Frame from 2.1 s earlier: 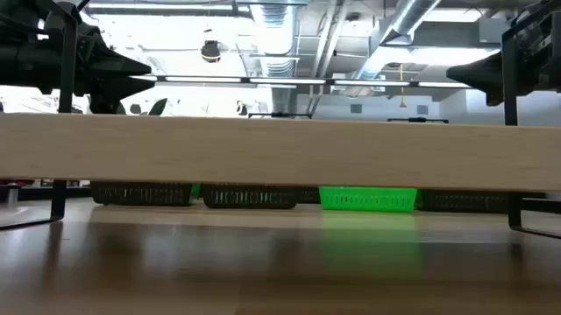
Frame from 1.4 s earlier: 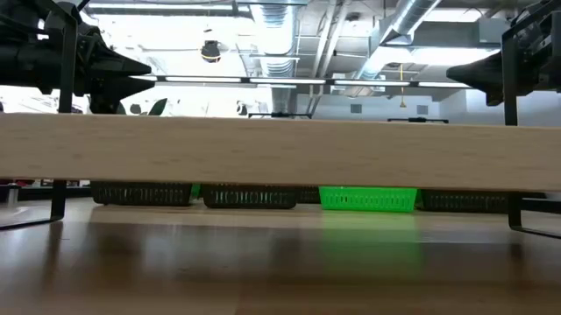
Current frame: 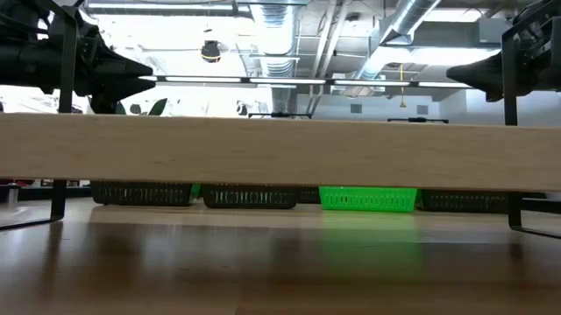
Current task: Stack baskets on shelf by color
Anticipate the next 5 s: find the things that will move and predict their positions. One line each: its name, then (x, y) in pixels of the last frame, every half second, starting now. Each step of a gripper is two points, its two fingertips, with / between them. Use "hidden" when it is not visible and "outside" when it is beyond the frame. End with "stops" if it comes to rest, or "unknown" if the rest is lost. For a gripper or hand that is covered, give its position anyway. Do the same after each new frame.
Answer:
black slotted basket: (141, 187) (141, 187) (141, 187) (141, 187) (141, 187) (141, 187) (141, 187) (142, 187) (143, 187) (152, 185) (179, 151)
black slotted basket: (250, 190) (250, 190) (250, 190) (250, 190) (250, 190) (250, 190) (250, 190) (250, 190) (250, 190) (255, 190) (262, 190)
green slotted basket: (226, 186) (226, 186) (226, 186) (226, 186) (226, 186) (226, 186) (226, 186) (226, 186) (226, 186) hidden (245, 186)
left gripper: (156, 84)/(153, 71) (157, 84)/(156, 72) (157, 67)/(156, 51) (164, 44)/(164, 18) (171, 69)/(178, 48) (171, 102)/(182, 88) (161, 143)/(172, 134) (157, 168)/(164, 161) (160, 178)/(163, 174) (158, 175)/(161, 173) (160, 142)/(162, 139)
right gripper: (446, 74)/(447, 71) (448, 64)/(450, 60) (447, 24)/(451, 18) (435, 16)/(443, 12) (441, 44)/(455, 47) (447, 62)/(463, 68) (447, 67)/(463, 71) (440, 73)/(457, 75) (435, 74)/(452, 76) (432, 74)/(448, 76) (429, 71)/(444, 75)

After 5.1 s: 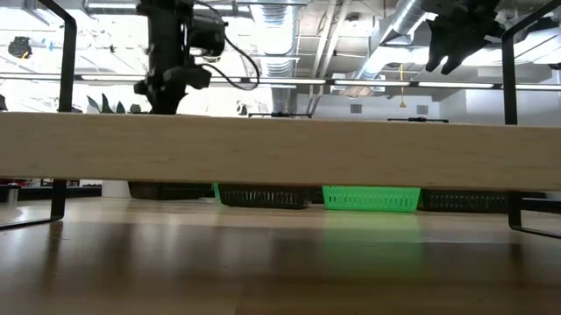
black slotted basket: (186, 143) (218, 40) (243, 3) (302, 15) (390, 34) (478, 53) (500, 88) (517, 84) stops
left gripper: (160, 134)/(163, 131) (187, 43)/(190, 42) (204, 0)/(208, 0) (249, 16)/(253, 14) (320, 41)/(324, 37) (392, 67)/(395, 60) (437, 123)/(442, 116) (482, 124)/(485, 109) (482, 118)/(495, 61) outside outside
right gripper: (428, 71)/(444, 74) (430, 72)/(444, 76) (433, 73)/(444, 77) outside outside outside outside outside (440, 70)/(451, 73) outside outside

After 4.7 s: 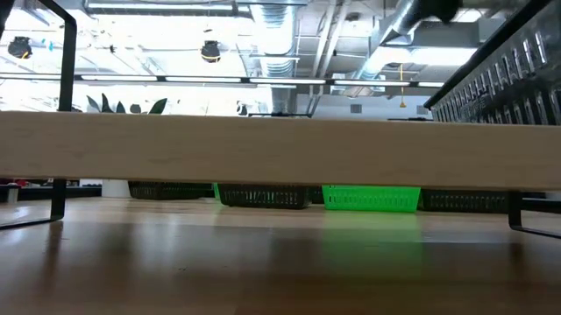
black slotted basket: (172, 184) (172, 184) (172, 184) (172, 184) (172, 184) (172, 184) (172, 184) (172, 184) (174, 182) (203, 157) (239, 91)
left gripper: outside outside outside (270, 25)/(298, 18) (239, 76)/(263, 79) (206, 133)/(229, 141) (189, 165)/(211, 173) (187, 179)/(198, 182) (187, 179)/(193, 181) (200, 153)/(205, 155) (232, 82)/(238, 84)

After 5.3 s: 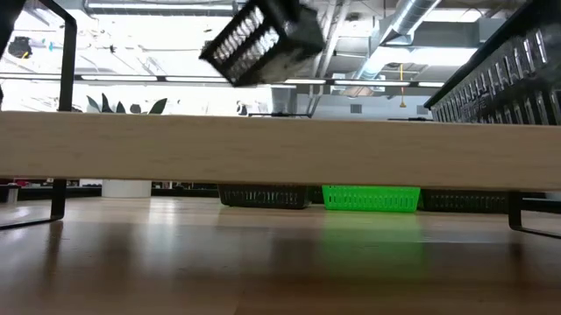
black slotted basket: (262, 41) (285, 17) (300, 17) (345, 9) (349, 8) (359, 3) hidden hidden (435, 17) (439, 20) (444, 27)
left gripper: (257, 28)/(262, 30) (273, 0)/(279, 2) outside outside outside outside outside outside outside outside outside

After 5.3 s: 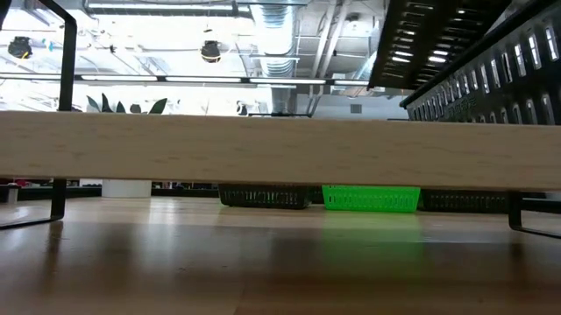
black slotted basket: (447, 31) (455, 36) (477, 49) (495, 66) (501, 74) stops
left gripper: outside outside outside outside (348, 40)/(387, 14) (324, 46)/(357, 27) (283, 55)/(305, 48) (246, 120)/(260, 120) (236, 168)/(249, 168) (234, 182)/(242, 182) (232, 183)/(236, 183)

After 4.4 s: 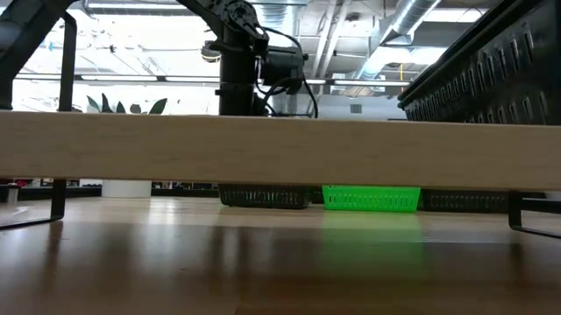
black slotted basket: (264, 190) (263, 189) (266, 180) (293, 102) (360, 19) (420, 6) (445, 13) (454, 22) (459, 33) (490, 59) (498, 66)
left gripper: (235, 182)/(244, 182) (232, 183)/(237, 183) (231, 164)/(234, 164) (252, 93)/(256, 93) (321, 16)/(326, 16) (383, 6)/(387, 3) (409, 15)/(413, 12) (419, 25)/(424, 21) (423, 35)/(429, 30) (432, 48)/(447, 24) (397, 75)/(413, 56)

